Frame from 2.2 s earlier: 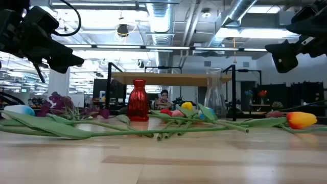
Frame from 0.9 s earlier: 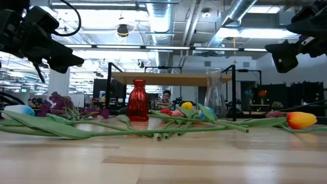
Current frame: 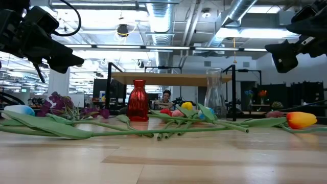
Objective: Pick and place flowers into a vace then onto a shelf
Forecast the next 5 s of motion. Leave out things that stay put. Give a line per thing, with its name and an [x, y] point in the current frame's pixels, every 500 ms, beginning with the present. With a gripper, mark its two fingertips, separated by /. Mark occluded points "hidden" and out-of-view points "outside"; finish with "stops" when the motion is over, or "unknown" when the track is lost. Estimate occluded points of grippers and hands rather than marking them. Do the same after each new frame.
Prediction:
robot's left gripper: [82, 63]/[71, 55] [82, 63]/[71, 55] [82, 63]/[71, 55] [82, 63]/[71, 55] [82, 63]/[71, 55] [67, 52]/[45, 41] [77, 36]/[57, 27] [82, 26]/[67, 19] [82, 24]/[67, 15] [77, 22]/[57, 9] [84, 29]/[70, 15]
robot's right gripper: [285, 33]/[265, 51] [285, 33]/[265, 51] [285, 33]/[265, 52] [284, 34]/[264, 51] [284, 34]/[264, 51] outside/[262, 18] outside/[262, 7] outside/[259, 12] outside/[220, 14] [164, 1]/[164, 18] [102, 36]/[109, 45]

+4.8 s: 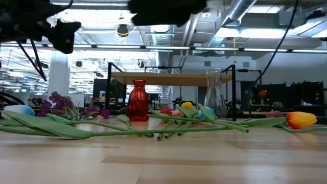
black tulip: [82, 131] [82, 131] [82, 131] [82, 131] [83, 128] [88, 111] [93, 94] hidden hidden hidden [218, 21]
blue and white tulip: [216, 119] [216, 119] [216, 119] [216, 119] [216, 118] [216, 116] [216, 113] [211, 115] [209, 119] stops
robot's left gripper: [81, 26]/[64, 12] [84, 30]/[70, 15] [75, 33]/[56, 18] [68, 51]/[47, 38] [57, 46]/[31, 29] [64, 50]/[43, 33] [65, 50]/[45, 34] [65, 50]/[45, 33] [66, 46]/[45, 28] stops
robot's right gripper: [122, 14]/[127, 27] [71, 58]/[83, 65] [56, 85]/[74, 88] [43, 77]/[64, 84] [27, 141]/[57, 133] [43, 137]/[55, 135] [43, 124]/[43, 124] outside outside outside outside

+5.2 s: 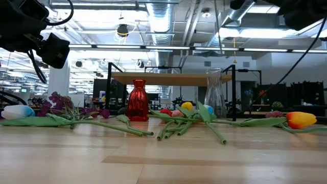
black tulip: [218, 21] [215, 25] [217, 27] [222, 28] [227, 29] [231, 29] [229, 25] [219, 29] [216, 28] [212, 28] [209, 29]
robot's left gripper: [67, 45]/[45, 30] [75, 48]/[59, 35] [82, 42]/[71, 31] [82, 42]/[71, 30] [85, 28]/[74, 17] [85, 20]/[74, 9] [88, 24]/[80, 14] stops

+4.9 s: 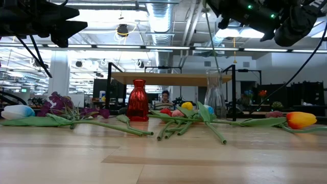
black tulip: [209, 28] [207, 31] [204, 35] [204, 45] [205, 54] [205, 57] [204, 60] stops
robot's left gripper: [87, 24]/[80, 15] [87, 24]/[80, 14] [87, 24]/[80, 14] [87, 24]/[80, 14] [87, 24]/[80, 14] [87, 24]/[80, 14] [87, 24]/[80, 14] [87, 24]/[80, 14] [87, 24]/[80, 13] [85, 22]/[73, 9] [83, 19]/[70, 6]
robot's right gripper: outside outside [197, 3]/[197, 4] [196, 12]/[196, 14] [202, 29]/[202, 31] [215, 29]/[214, 33] [245, 40]/[240, 45] [265, 73]/[260, 76] [258, 78]/[261, 84] [275, 101]/[282, 105] [275, 114]/[285, 117]

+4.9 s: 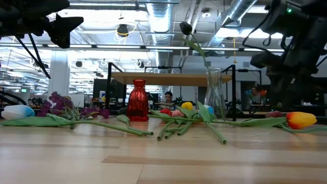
dusty pink tulip: [292, 124] [292, 124] [288, 125] [290, 123] [290, 119] [288, 103] [284, 74] [271, 60] [254, 44] [221, 29] [181, 24]
orange and yellow tulip: [253, 122] [253, 122] [251, 122] [263, 122] [273, 122] [269, 113] [261, 96] [278, 116] [289, 128] stops
blue and white tulip: [209, 121] [209, 121] [211, 121] [222, 123] [237, 126] [237, 122] [240, 113] [244, 122] [246, 127] stops
robot's left gripper: [83, 19]/[70, 6] [83, 22]/[70, 9] [83, 23]/[70, 10] [83, 23]/[70, 10] [83, 23]/[70, 10] [83, 23]/[70, 10] [83, 24]/[70, 11] [83, 24]/[70, 11] [79, 12]/outside outside outside
robot's right gripper: [274, 110]/[283, 114] [275, 122]/[286, 125] [267, 122]/[276, 125] [279, 125]/[280, 125] [280, 125]/[280, 125] [274, 100]/[274, 100] [267, 69]/[267, 69] [251, 41]/[251, 41] outside outside outside

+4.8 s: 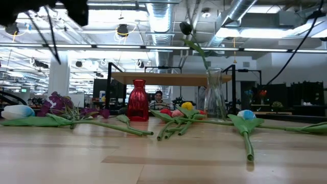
dusty pink tulip: [192, 25] [163, 23] [150, 25] [150, 28] [150, 28] [151, 28] [152, 29] [153, 30] [154, 30] [153, 30] [147, 29]

